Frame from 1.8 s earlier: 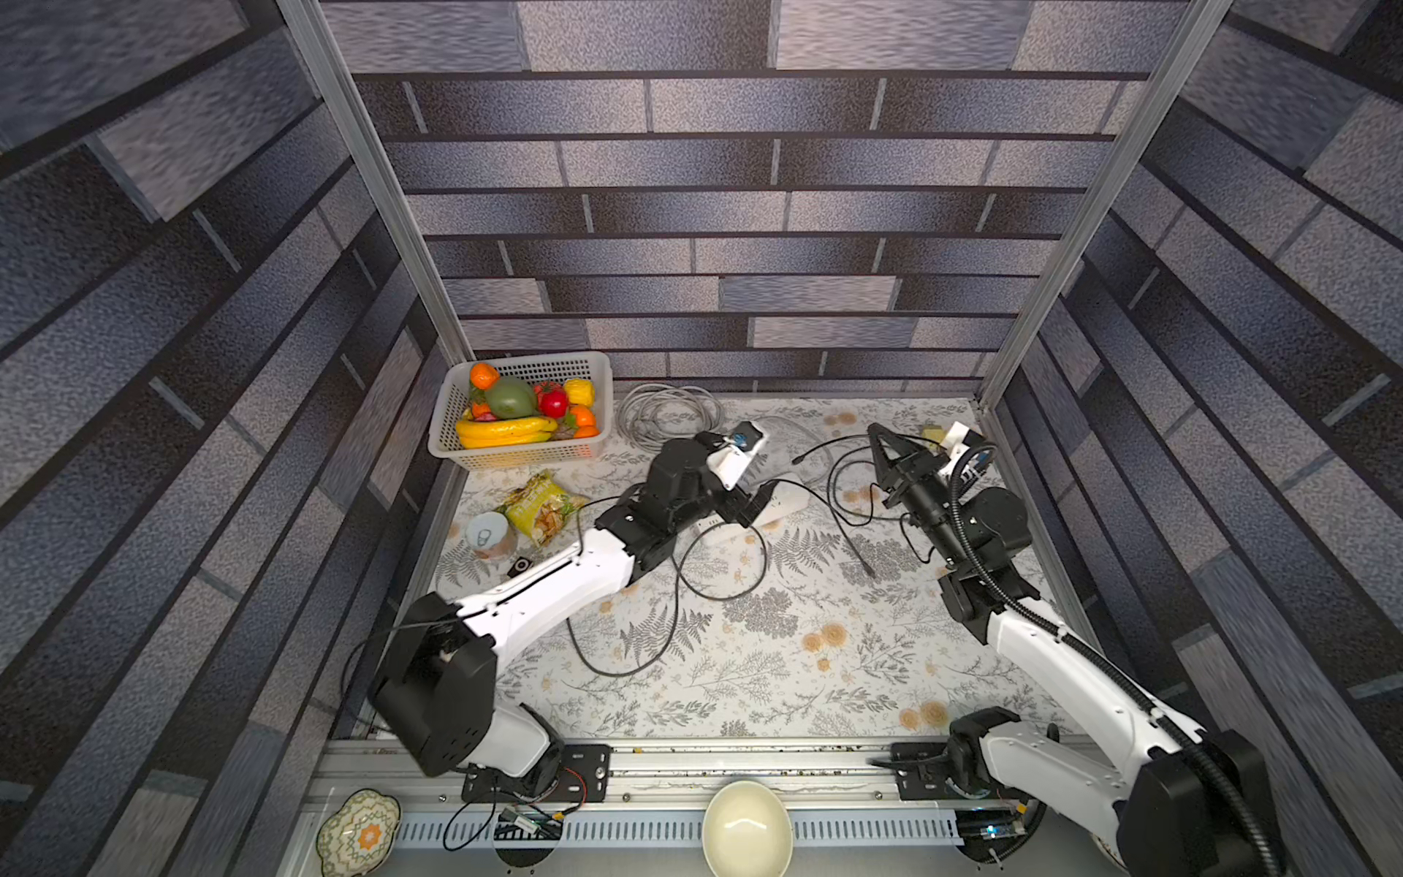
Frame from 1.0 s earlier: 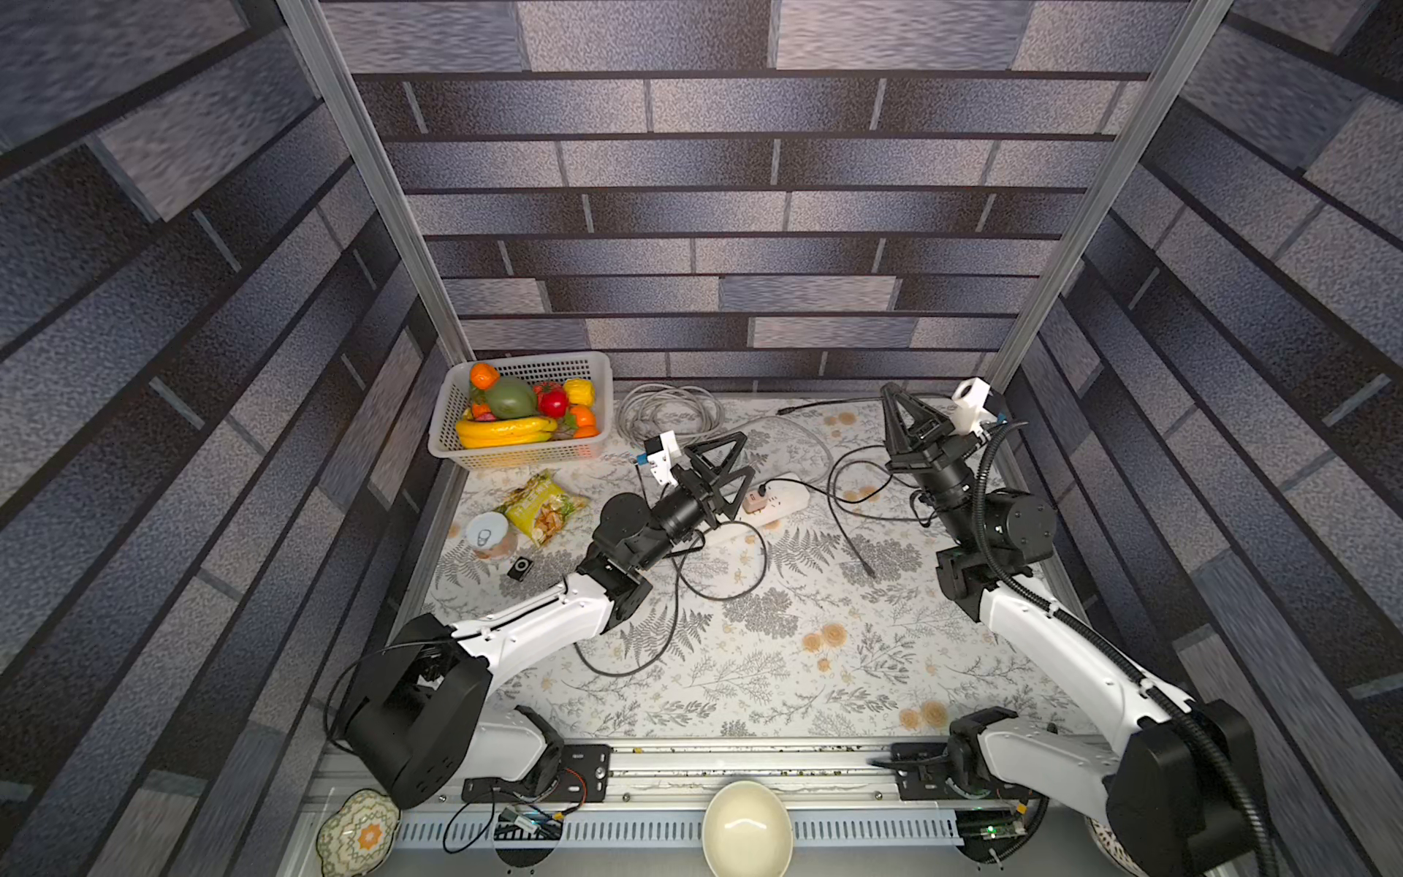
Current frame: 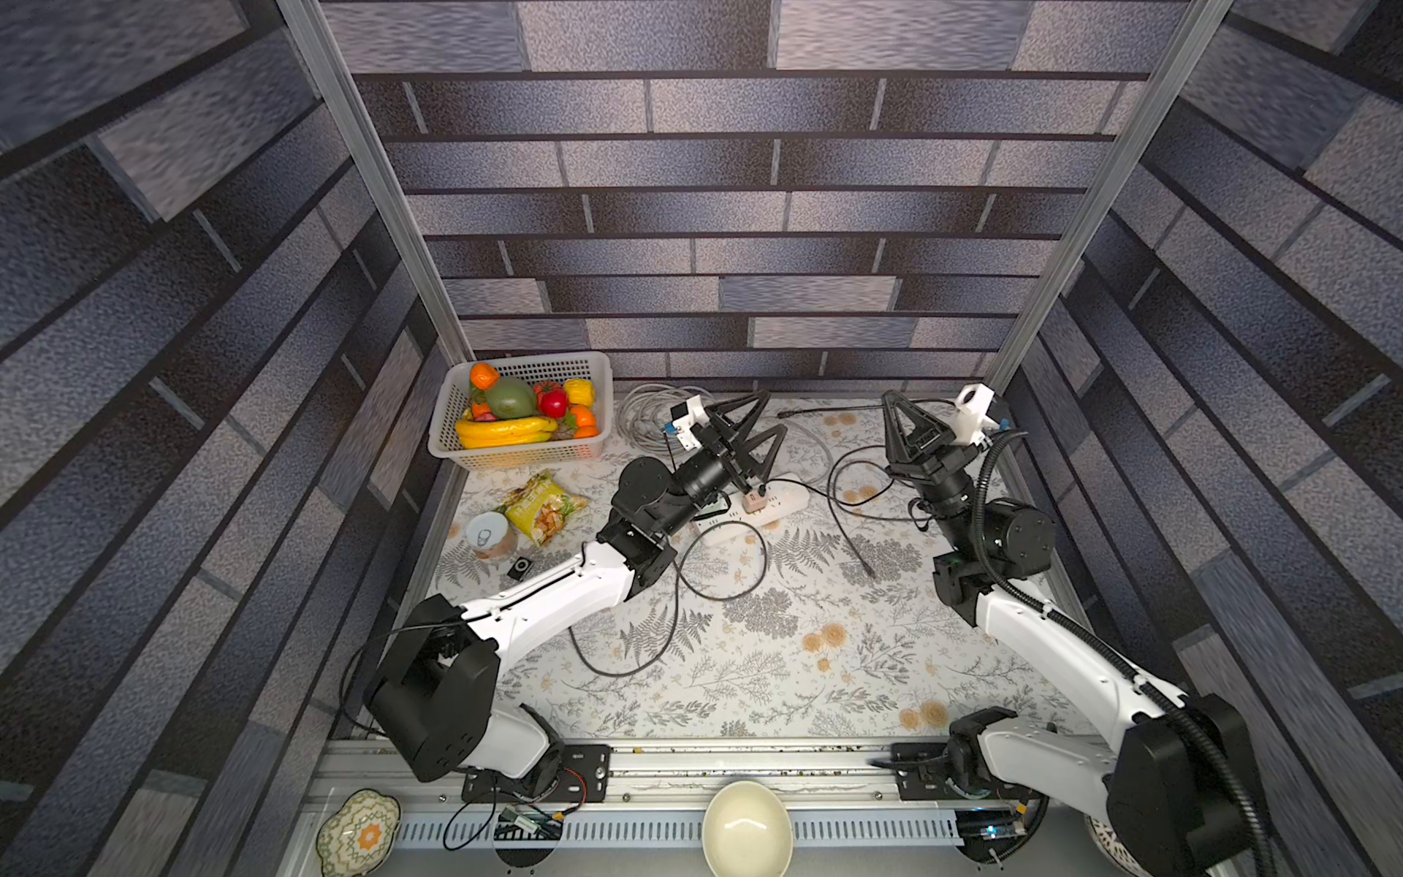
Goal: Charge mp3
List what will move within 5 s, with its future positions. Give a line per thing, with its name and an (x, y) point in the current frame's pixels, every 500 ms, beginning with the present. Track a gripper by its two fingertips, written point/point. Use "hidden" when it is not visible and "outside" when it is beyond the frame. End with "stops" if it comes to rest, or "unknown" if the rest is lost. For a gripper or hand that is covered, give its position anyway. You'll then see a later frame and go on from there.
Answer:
black charging cable: (859, 474) (859, 474) (845, 478) (830, 484) (821, 495) (824, 504) (829, 508) (846, 512) (855, 516) stops
robot's left gripper: (783, 427)/(768, 394) (787, 426)/(779, 402) (782, 408)/(781, 404) (738, 413)/(738, 410) (745, 421)/(745, 418) (758, 434)/(758, 432) (766, 439)/(766, 437) (753, 454)/(755, 440) (587, 463)/(618, 435) (525, 494)/(582, 473) (541, 561)/(590, 558)
robot's right gripper: (888, 394)/(886, 394) (886, 398)/(884, 398) (883, 406)/(882, 406) (809, 457)/(792, 465) (765, 455)/(758, 467) (765, 446)/(761, 453) (773, 447)/(771, 449) (800, 449)/(800, 450) (821, 463)/(821, 463) (811, 473)/(811, 473) (803, 480)/(803, 480)

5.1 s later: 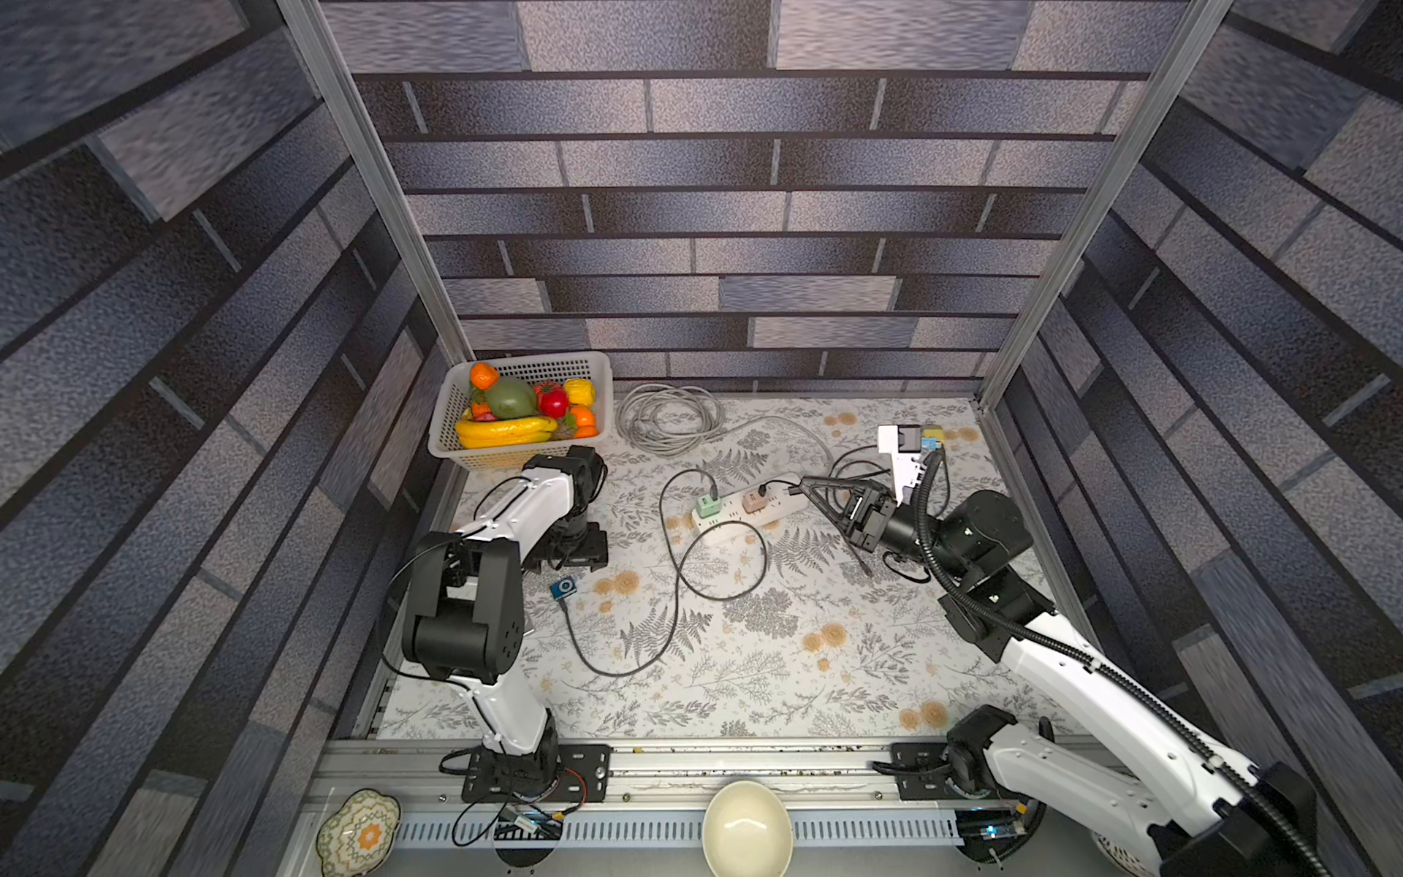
robot's left gripper: (540, 572)/(589, 570) (497, 576)/(543, 568) (506, 579)/(538, 575) (508, 577)/(534, 575) (509, 567)/(532, 566) (508, 562)/(539, 562) (512, 560)/(536, 560) (512, 562)/(536, 562) (516, 574)/(530, 574) (545, 567)/(556, 564) (526, 561)/(553, 554)

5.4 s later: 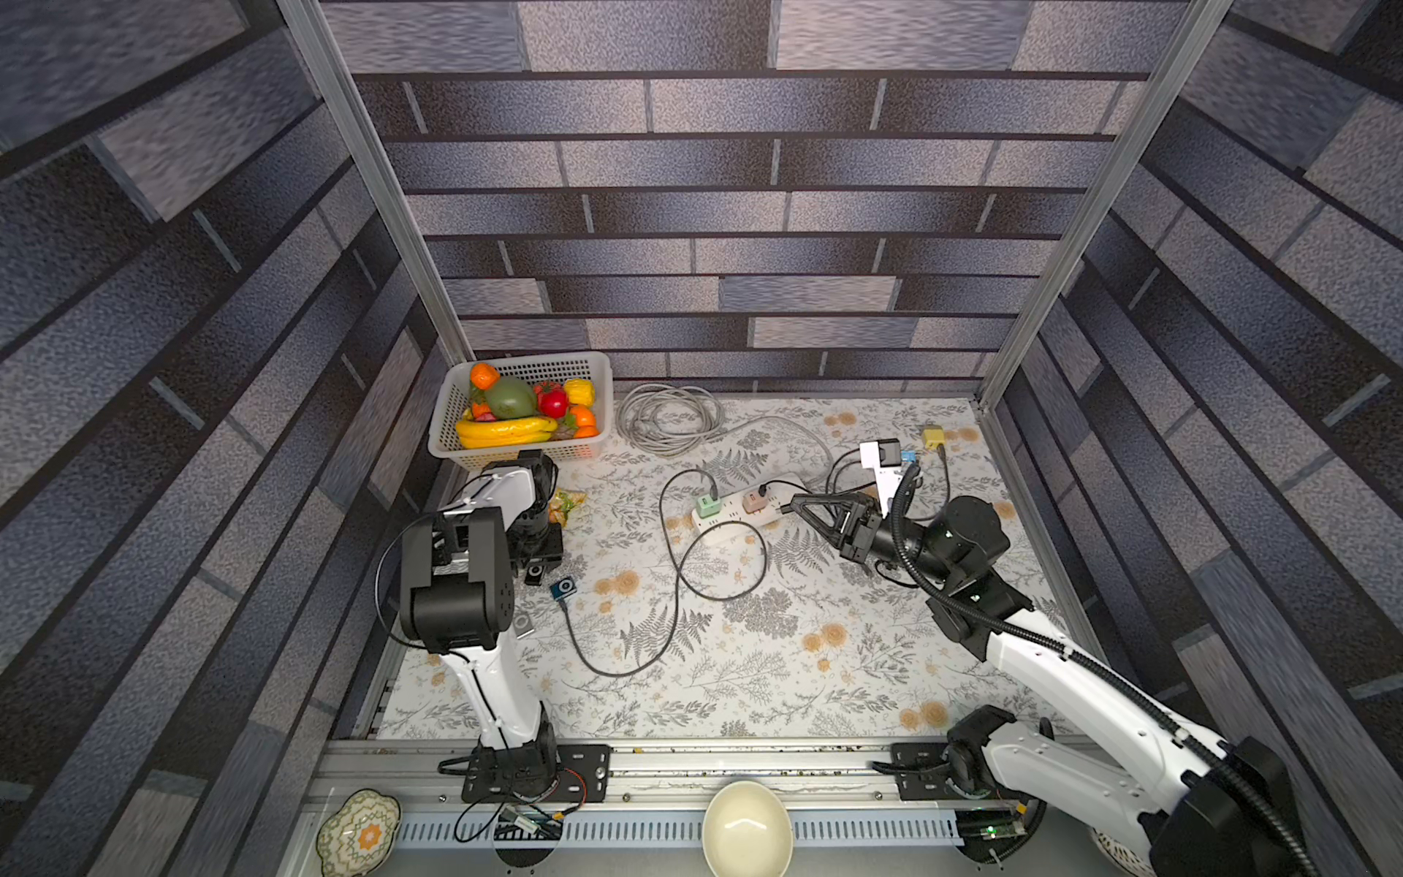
black mp3 player: (533, 572) (533, 572) (539, 569) (594, 539) (675, 500) (689, 502) stops
black charging cable: (853, 524) (853, 524) (853, 524) (839, 525) (808, 525) (795, 523) stops
robot's left gripper: (518, 575)/(548, 571) (521, 571)/(546, 567) (526, 572)/(546, 569) (576, 517)/(592, 512) (690, 520)/(703, 514) (686, 502)/(698, 496) stops
robot's right gripper: (794, 499)/(794, 499) (794, 500)/(794, 499) (797, 500)/(797, 499) (788, 499)/(788, 498) (726, 503)/(727, 501) (714, 508)/(715, 507) stops

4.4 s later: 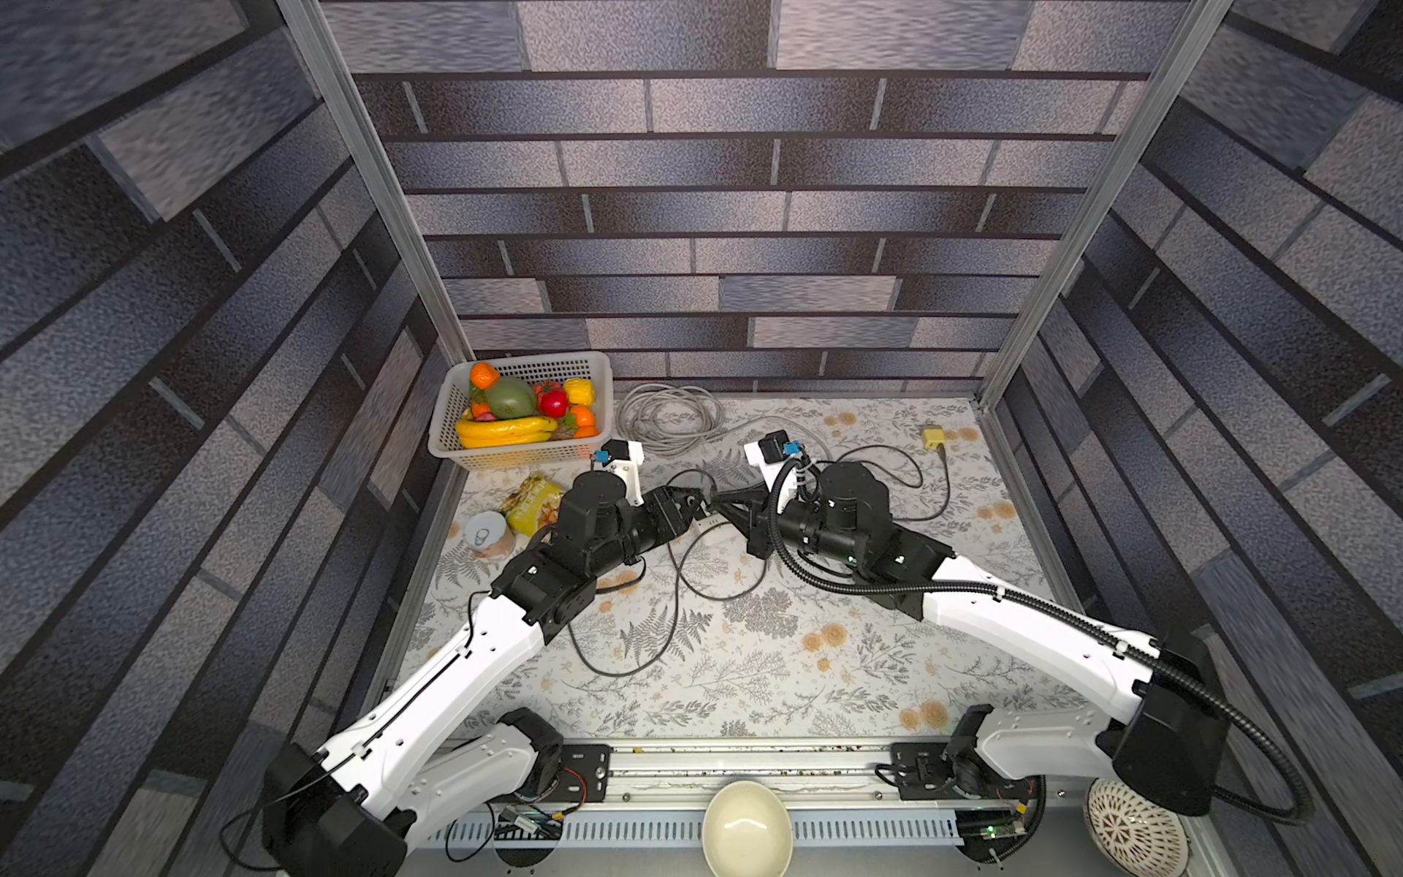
black mp3 player: (699, 502) (695, 502) (690, 499) (687, 496) (684, 493) (680, 491) (678, 493) (675, 491) (672, 492) (669, 493) (629, 563)
black charging cable: (787, 522) (785, 522) (783, 520) (781, 519) (778, 517) (769, 511) (770, 512) (770, 515) (767, 515) stops
robot's left gripper: (690, 502)/(702, 496) (686, 502)/(698, 496) (682, 499)/(694, 493) (681, 493)/(692, 487) (678, 492)/(688, 486) (674, 492)/(685, 485) (673, 494)/(681, 487) (672, 493)/(680, 486) (669, 493)/(677, 485) (662, 494)/(671, 485) (621, 556)/(637, 549)
robot's right gripper: (712, 502)/(713, 501) (711, 500)/(712, 499) (706, 497)/(707, 497) (704, 493)/(705, 492) (699, 492)/(700, 491) (690, 483)/(691, 483) (693, 488)/(694, 488) (690, 489)/(691, 488) (686, 493)/(687, 492) (687, 532)/(720, 506) (775, 510)/(812, 488)

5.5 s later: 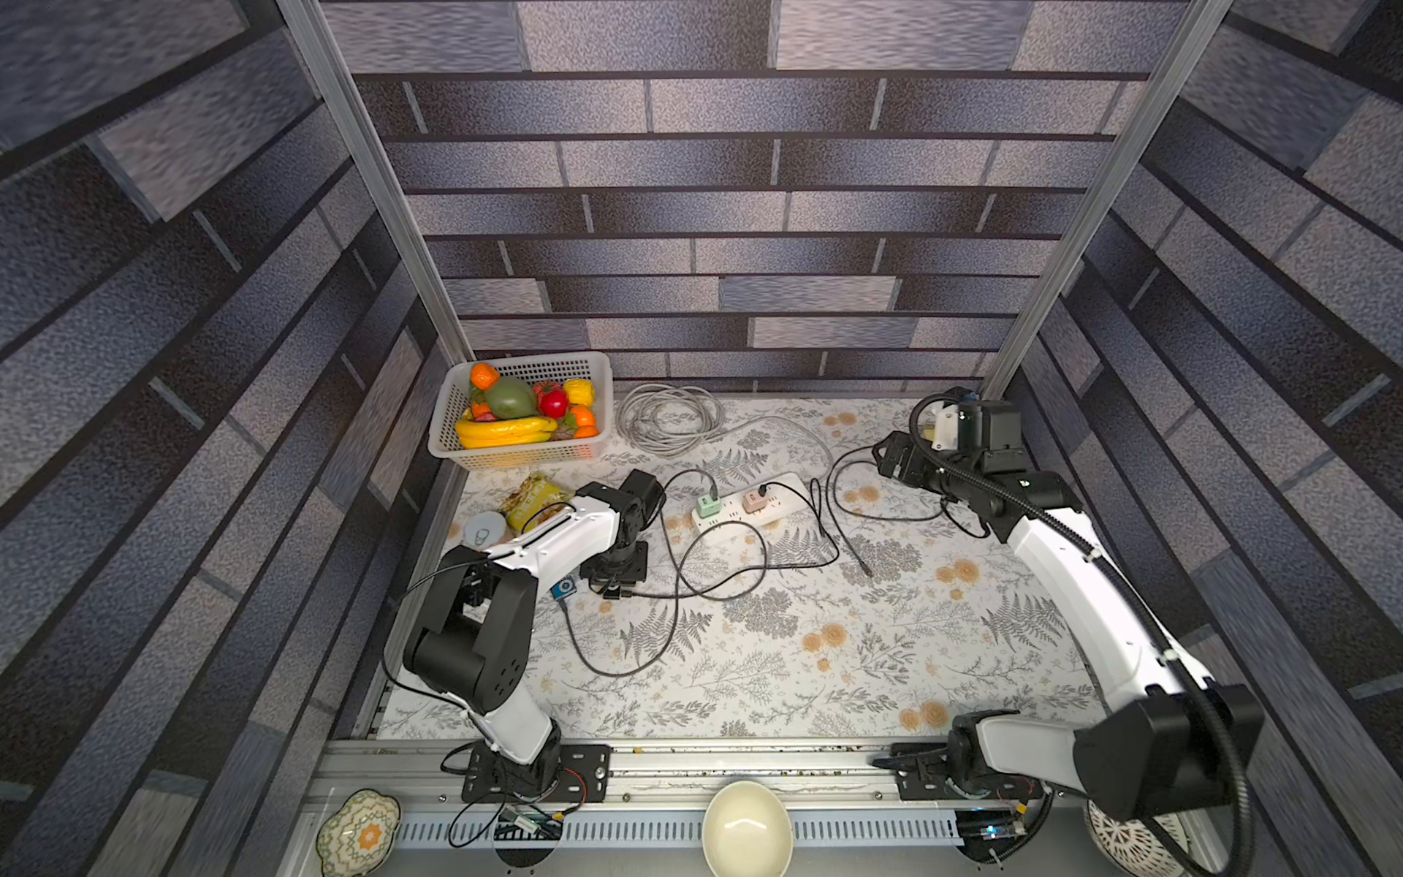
black mp3 player: (605, 588) (596, 581) (578, 581) (562, 577) (600, 579) (610, 579) stops
black charging cable: (772, 561) (762, 563) (749, 566) (737, 569) (761, 567) stops
yellow charger plug: (934, 436) (934, 436) (934, 436) (934, 436) (932, 438) (932, 438) (931, 438) (929, 442) (909, 451) (823, 455) (803, 488)
yellow charger's black cable: (879, 496) (879, 496) (879, 496) (879, 496) (879, 496) (879, 496) (879, 496) (879, 499) (873, 503) (858, 508) (853, 513)
blue mp3 player: (563, 588) (563, 588) hidden hidden hidden (533, 599) (533, 599) (533, 599) (533, 599) hidden hidden
robot's left gripper: (605, 581)/(622, 582) (602, 572)/(617, 575) (558, 573)/(573, 576) (518, 568)/(557, 575) (597, 495)/(650, 498) (609, 482)/(665, 481) (604, 484)/(660, 481) (599, 489)/(655, 483) (645, 479)/(690, 469) (745, 457)/(769, 445) (771, 481)/(792, 472)
robot's right gripper: (877, 448)/(926, 464) (931, 442)/(973, 461) (925, 432)/(965, 449) (929, 424)/(970, 440) (921, 436)/(958, 446) (924, 435)/(951, 441) (924, 433)/(946, 439) (922, 436)/(940, 440) (918, 450)/(937, 453) (819, 477)/(836, 465) (796, 504)/(811, 488)

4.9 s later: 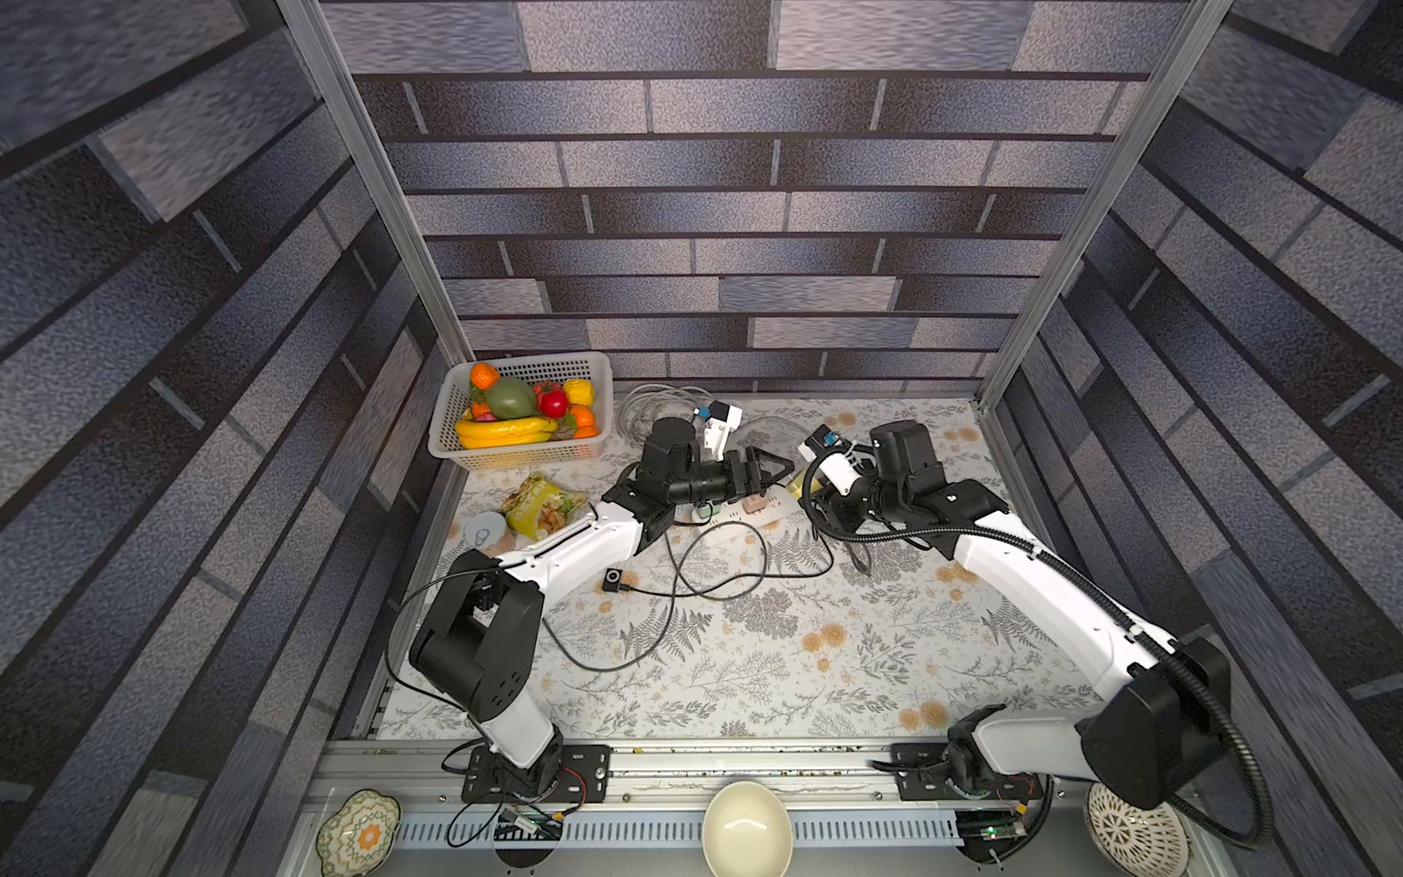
yellow charger plug: (802, 487) (807, 496) (803, 494) (795, 468) (786, 436) (782, 418) (784, 422) (788, 425) (792, 431) (793, 441) (791, 452)
robot's left gripper: (770, 475)/(791, 465) (778, 497)/(797, 489) (789, 498)/(797, 495) (758, 436)/(764, 432) (772, 420)/(773, 417) (779, 424)/(779, 420) (781, 428)/(780, 424) (785, 430)/(784, 425) (787, 430)/(786, 425) (712, 440)/(715, 424) (644, 467)/(682, 471)
robot's right gripper: (800, 502)/(815, 486) (792, 510)/(805, 493) (790, 513)/(803, 496) (799, 463)/(823, 459) (787, 460)/(801, 458) (793, 439)/(802, 437) (796, 430)/(800, 429) (795, 426)/(799, 425) (796, 427)/(798, 427) (813, 432)/(820, 425) (802, 458)/(806, 446)

